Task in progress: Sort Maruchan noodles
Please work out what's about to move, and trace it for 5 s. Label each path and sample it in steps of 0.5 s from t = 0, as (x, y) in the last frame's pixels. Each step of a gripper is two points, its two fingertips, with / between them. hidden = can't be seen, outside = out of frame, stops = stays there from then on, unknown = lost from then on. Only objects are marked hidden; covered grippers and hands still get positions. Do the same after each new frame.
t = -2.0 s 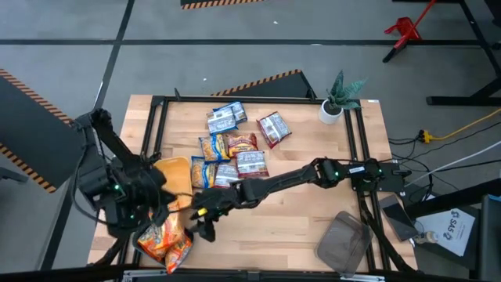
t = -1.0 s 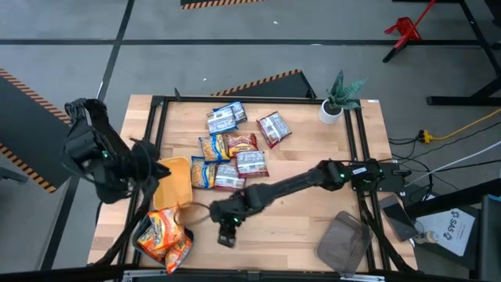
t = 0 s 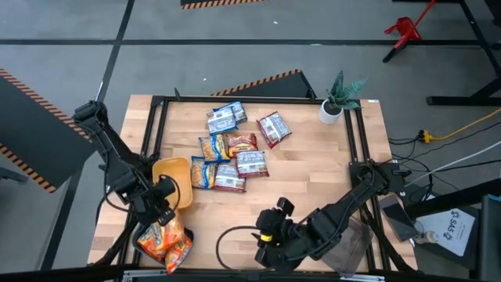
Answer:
orange noodle packet: (168, 229) (167, 241) stops
robot's left gripper: (169, 209)/(169, 209) (158, 229)/(158, 229) (168, 207)/(168, 207) (167, 137)/(169, 139) (178, 140)/(179, 143) (198, 122)/(200, 125) (210, 102)/(213, 103) (213, 103)/(215, 103) (212, 106)/(215, 107) (212, 110)/(215, 110) (209, 112)/(212, 112)
robot's right gripper: (252, 233)/(258, 220) (253, 233)/(258, 220) (246, 203)/(253, 191) (227, 151)/(233, 141) (215, 133)/(222, 126) (233, 115)/(240, 110) (232, 106)/(239, 102) (231, 109)/(239, 105) (229, 109)/(239, 104) (227, 111)/(235, 104) (231, 110)/(239, 103)

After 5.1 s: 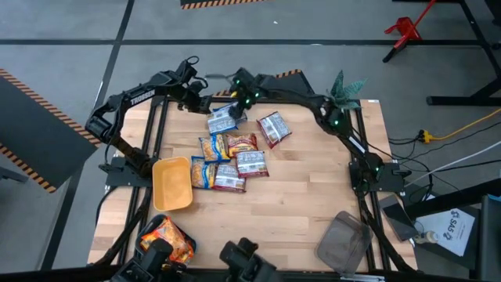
robot's left gripper: (208, 113)/(211, 113) (206, 114)/(210, 114) (207, 122)/(210, 122) (207, 122)/(210, 122) (208, 122)/(211, 122) (200, 113)/(201, 114) (224, 111)/(224, 111) (231, 91)/(233, 92) (232, 98)/(240, 100) (215, 103)/(223, 104) (224, 113)/(231, 113)
robot's right gripper: (230, 115)/(237, 107) (224, 122)/(230, 114) (224, 122)/(229, 116) (222, 119)/(225, 116) (224, 113)/(224, 113) (228, 106)/(228, 106) (256, 83)/(256, 83) (272, 76)/(274, 75) (272, 77)/(276, 70) stops

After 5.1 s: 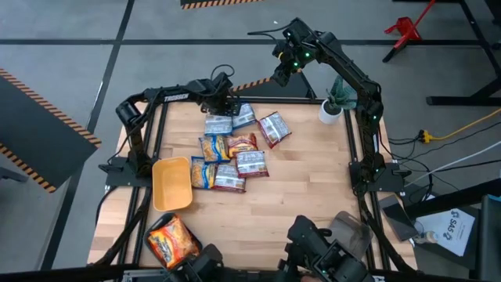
blue and white noodle packet: (218, 124) (220, 124) (220, 124) (217, 125) (214, 125) (214, 126) (226, 127) (230, 131) stops
blue and yellow noodle packet: (214, 148) (214, 149) (214, 149) (214, 149) (214, 149) (214, 149) (216, 151) (217, 154) (217, 157) stops
red and yellow noodle packet: (242, 145) (242, 145) (242, 145) (242, 145) (242, 145) (242, 145) (245, 147) (247, 151) (248, 154) stops
dark red and white noodle packet: (251, 164) (251, 164) (251, 164) (251, 164) (251, 164) (251, 164) (253, 166) (255, 171) (257, 173) stops
dark red and white noodle packet: (230, 178) (230, 178) (230, 178) (230, 178) (230, 178) (230, 178) (230, 180) (231, 183) (231, 186) stops
robot's left gripper: (226, 114)/(234, 115) (230, 99)/(236, 99) (248, 123)/(254, 125) (234, 115)/(241, 117) (220, 107)/(228, 109) (207, 116)/(215, 117) (214, 130)/(221, 131) (216, 139)/(223, 139) (216, 139)/(223, 139) (217, 129)/(221, 128) (224, 134)/(224, 134)
robot's right gripper: (272, 78)/(276, 71) (272, 78)/(276, 71) (273, 79)/(277, 72) (273, 80)/(278, 73) (269, 86)/(273, 79) (270, 97)/(273, 91) (269, 98)/(273, 93) (253, 125)/(258, 122) (240, 128)/(246, 125) (240, 130)/(245, 128) (240, 132)/(244, 130)

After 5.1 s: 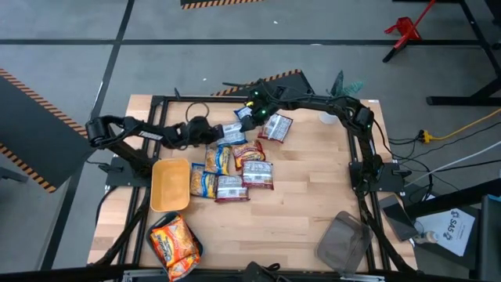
blue and white noodle packet: (231, 134) (227, 134) (222, 133) (223, 134) (223, 134) (223, 135) (223, 136) (222, 138) (222, 138) (223, 123) (224, 109)
robot's left gripper: (223, 135)/(223, 135) (216, 139)/(216, 139) (213, 142)/(213, 142) (214, 143)/(214, 143) (213, 143)/(213, 143) (214, 143)/(214, 143) (214, 144)/(214, 144) (215, 145)/(215, 145) (216, 146)/(216, 146) (219, 138)/(219, 138) (212, 125)/(212, 125)
robot's right gripper: (240, 132)/(244, 129) (233, 134)/(238, 131) (233, 130)/(238, 130) (234, 124)/(240, 121) (231, 128)/(240, 124) (227, 126)/(238, 124) (224, 128)/(235, 127) (219, 142)/(231, 143) (221, 138)/(224, 139) (220, 127)/(223, 127) (221, 112)/(224, 112)

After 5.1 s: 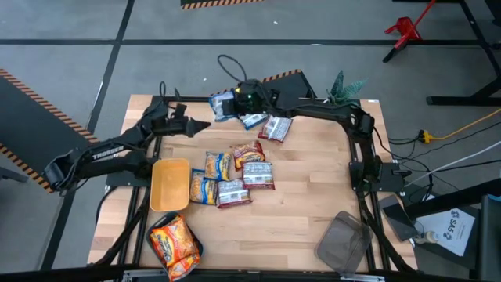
blue and white noodle packet: (224, 106) (204, 130) (185, 153) (171, 167) (174, 169) (175, 170) stops
robot's left gripper: (211, 124)/(211, 124) (200, 99)/(199, 101) (191, 89)/(190, 91) (191, 91)/(190, 92) (192, 92)/(190, 94) (192, 92)/(190, 94) (194, 99)/(193, 101) (209, 106)/(210, 107) (226, 108)/(228, 108) (250, 106)/(250, 106) (246, 113)/(246, 113)
robot's right gripper: (222, 108)/(225, 108) (210, 138)/(213, 137) (190, 152)/(192, 148) (179, 169)/(179, 165) (179, 173)/(180, 169) (176, 176)/(177, 162) (190, 169)/(193, 156) (237, 147)/(241, 133) (256, 109)/(265, 100) (263, 105)/(271, 100) (264, 98)/(271, 95)

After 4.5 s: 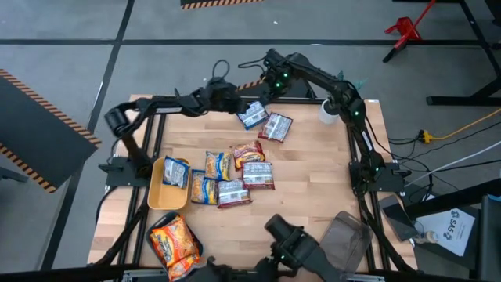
blue and white noodle packet: (252, 115) (253, 115) (253, 115) (253, 115) (253, 116) (254, 116) (253, 115) (253, 115) (251, 117) (250, 114) (246, 107)
robot's left gripper: (250, 106)/(250, 106) (246, 113)/(246, 113) (243, 118)/(243, 118) (240, 120)/(240, 120) (244, 108)/(244, 108) (244, 117)/(244, 117) (241, 118)/(241, 118) (239, 119)/(239, 119) (240, 120)/(240, 120) (242, 122)/(242, 122) (238, 109)/(238, 109)
robot's right gripper: (263, 105)/(271, 100) (264, 98)/(271, 95) (260, 103)/(266, 102) (258, 105)/(265, 104) (258, 103)/(264, 102) (258, 102)/(265, 101) (261, 103)/(268, 102) (256, 111)/(264, 110) (250, 119)/(256, 118) (250, 119)/(252, 119) (253, 104)/(256, 103)

